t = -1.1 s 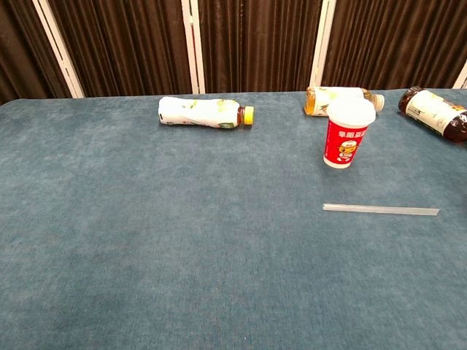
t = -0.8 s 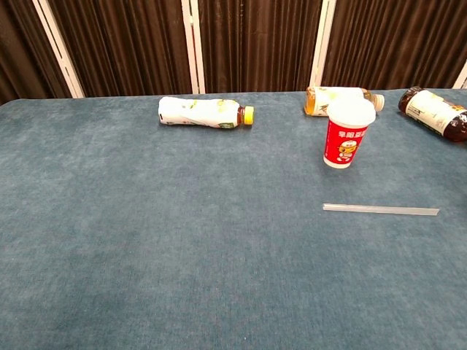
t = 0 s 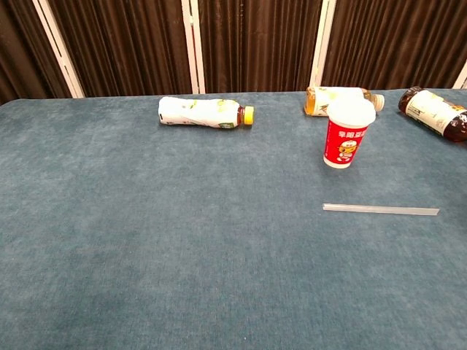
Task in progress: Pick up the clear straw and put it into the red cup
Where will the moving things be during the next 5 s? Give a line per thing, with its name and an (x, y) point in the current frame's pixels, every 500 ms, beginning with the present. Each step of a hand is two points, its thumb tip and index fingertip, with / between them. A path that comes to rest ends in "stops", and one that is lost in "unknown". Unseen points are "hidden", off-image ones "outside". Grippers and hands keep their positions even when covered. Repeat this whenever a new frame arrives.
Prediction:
clear straw: (381, 210) (381, 210) (381, 210) (381, 210) (381, 210) (381, 210) (380, 210) (379, 209) (380, 189) (411, 105) (433, 33)
right robot hand: outside (425, 178)/(422, 152) (382, 198)/(384, 179) (363, 204)/(366, 187) (358, 211)/(361, 197) (360, 210)/(363, 202) (360, 210)/(362, 204) (360, 209)/(360, 205) (365, 186)/(365, 182) (406, 102)/(403, 93) (443, 2)/(443, 0)

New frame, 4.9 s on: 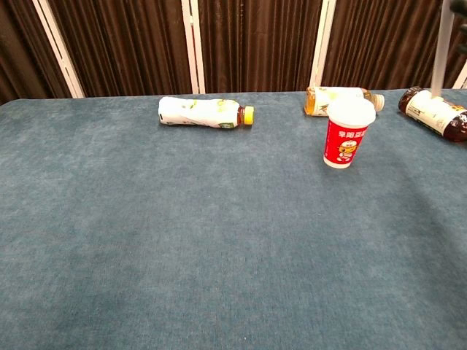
clear straw: (444, 36) (392, 18) (379, 38) (377, 46) (382, 47) (381, 52) (375, 54) (369, 68) (353, 111) (350, 116) (350, 117)
right robot hand: (453, 3)/(454, 0) (403, 0)/(401, 0) (389, 17)/(387, 20) (385, 26)/(384, 29) (392, 27)/(390, 30) (390, 34)/(388, 37) (384, 38)/(382, 41) (380, 43)/(380, 46) (375, 42)/(379, 43) (396, 13)/(401, 14) outside

